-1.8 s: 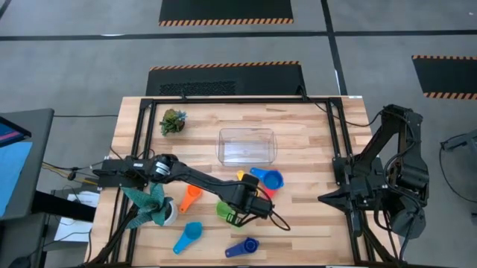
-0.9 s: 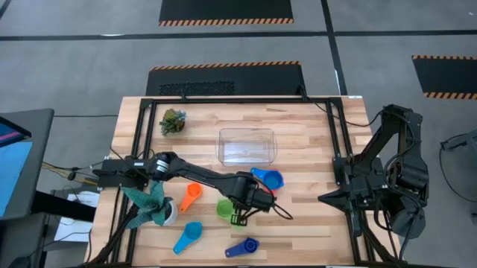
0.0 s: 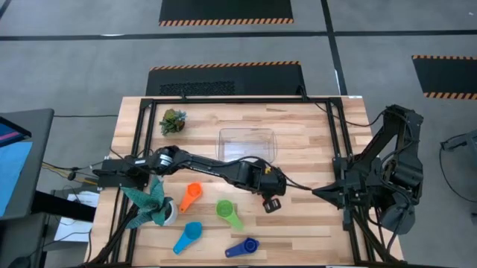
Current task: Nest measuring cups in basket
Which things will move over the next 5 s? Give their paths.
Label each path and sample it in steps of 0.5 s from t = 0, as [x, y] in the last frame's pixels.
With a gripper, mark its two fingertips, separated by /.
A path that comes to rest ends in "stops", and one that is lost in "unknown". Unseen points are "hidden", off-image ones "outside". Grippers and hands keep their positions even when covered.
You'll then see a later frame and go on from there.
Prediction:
robot's left gripper: [274, 188]/[274, 188] [277, 187]/[277, 188] [274, 184]/[275, 188] [273, 185]/[275, 190] [261, 188]/[262, 193] [282, 181]/[282, 184] [282, 175]/[282, 175] [283, 178]/[283, 178] [253, 190]/[253, 190] [254, 195]/[254, 195] [273, 207]/[273, 207]

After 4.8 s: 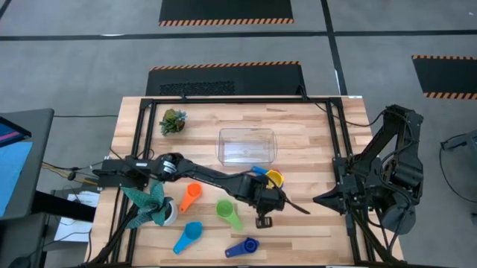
yellow measuring cup: [269, 180] [270, 179] [270, 177] [270, 175] [271, 174] stops
red measuring cup: hidden [271, 185] hidden hidden hidden hidden [272, 173] stops
robot's left gripper: [270, 205]/[270, 205] [273, 203]/[273, 203] [267, 196]/[267, 196] [263, 185]/[263, 185] [264, 197]/[264, 197] [259, 180]/[259, 180] [259, 176]/[259, 176] [233, 205]/[233, 205] [221, 211]/[221, 213] [195, 190]/[195, 190] [196, 190]/[196, 190]
robot's right gripper: [314, 201]/[313, 199] [313, 201]/[313, 200] [313, 202]/[313, 200] [313, 202]/[313, 200] [313, 202]/[313, 200] [313, 202]/[313, 200] [313, 201]/[313, 200] [314, 203]/[314, 202] [313, 210]/[313, 209] [312, 213]/[312, 212] [312, 215]/[312, 214]

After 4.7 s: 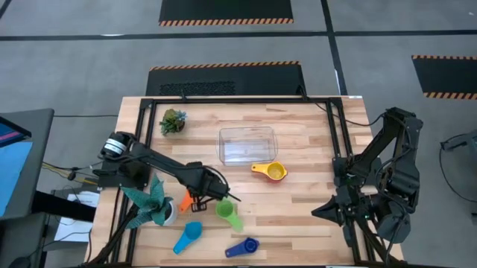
orange measuring cup: [191, 197] [202, 194] [252, 186] [263, 186] stops
green measuring cup: [228, 214] [228, 214] [228, 215] [230, 215] [230, 215] [243, 210] [249, 206] stops
turquoise measuring cup: [189, 236] [189, 236] [189, 236] [189, 236] [190, 234] [217, 212] [228, 203] stops
robot's left gripper: [197, 189]/[197, 189] [197, 191]/[197, 191] [216, 195]/[216, 195] [196, 234]/[196, 234] [201, 228]/[201, 228] [235, 196]/[235, 196] [241, 235]/[241, 235] [250, 252]/[250, 252] [252, 248]/[252, 248] [253, 243]/[253, 243] [253, 247]/[253, 247]

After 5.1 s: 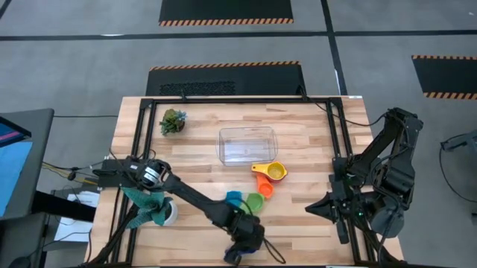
navy measuring spoon: [243, 247] [244, 247] [269, 225] stops
robot's left gripper: [250, 250]/[250, 250] [257, 247]/[257, 247] [277, 213]/[277, 213] [233, 215]/[233, 215] [211, 200]/[211, 200] [177, 163]/[177, 163] [183, 146]/[183, 146] [184, 146]/[184, 146] [188, 150]/[188, 150] [190, 154]/[190, 154] [189, 154]/[189, 154]
robot's right gripper: [306, 210]/[306, 209] [306, 211]/[306, 209] [306, 211]/[306, 210] [309, 210]/[309, 209] [280, 184]/[280, 182] [249, 187]/[249, 186] [250, 197]/[251, 197] [249, 194]/[249, 191] [248, 191]/[248, 181] [257, 196]/[250, 187] [261, 198]/[253, 191]

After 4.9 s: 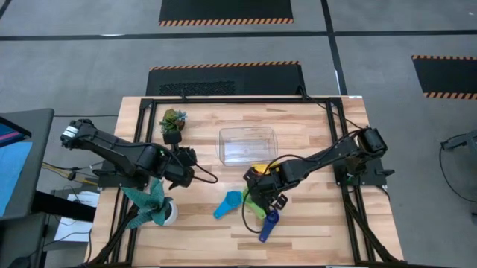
yellow measuring cup: [271, 170] [271, 170] [271, 170] [279, 164] [282, 162] stops
orange measuring cup: hidden [263, 183] [263, 182] [268, 178] [271, 178] [274, 180] stops
green measuring cup: [253, 201] [253, 201] [253, 201] [251, 200] [246, 199] [239, 197] [278, 186] [292, 168] [286, 160] stops
robot's right gripper: [260, 198]/[252, 190] [258, 200]/[250, 194] [263, 200]/[254, 196] [261, 198]/[252, 194] [250, 197]/[247, 195] [247, 201]/[247, 201] [292, 190]/[292, 190] [300, 174]/[300, 174] [292, 162]/[292, 162] [291, 166]/[291, 164] [289, 166]/[288, 164]

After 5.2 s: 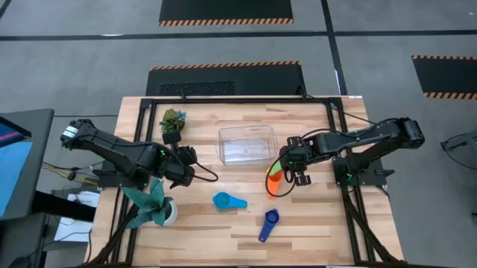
turquoise measuring cup: [228, 201] [228, 201] [228, 201] [228, 201] [228, 201] [228, 201] [228, 201] [228, 201] [251, 198] [268, 196] [272, 196]
robot's left gripper: [190, 154]/[190, 154] [190, 154]/[190, 154] [190, 154]/[190, 154] [190, 154]/[190, 154] [190, 154]/[190, 154] [194, 156]/[194, 156] [224, 189]/[224, 189] [208, 206]/[208, 206] [234, 191]/[234, 191] [208, 185]/[208, 185] [194, 182]/[194, 182]
robot's right gripper: [289, 167]/[288, 164] [289, 162]/[288, 157] [287, 184]/[285, 179] [281, 182]/[280, 177] [274, 175]/[274, 170] [265, 193]/[264, 188] [283, 197]/[284, 191] [296, 200]/[298, 194] [297, 200]/[298, 195] [283, 193]/[283, 188] [276, 194]/[274, 189]

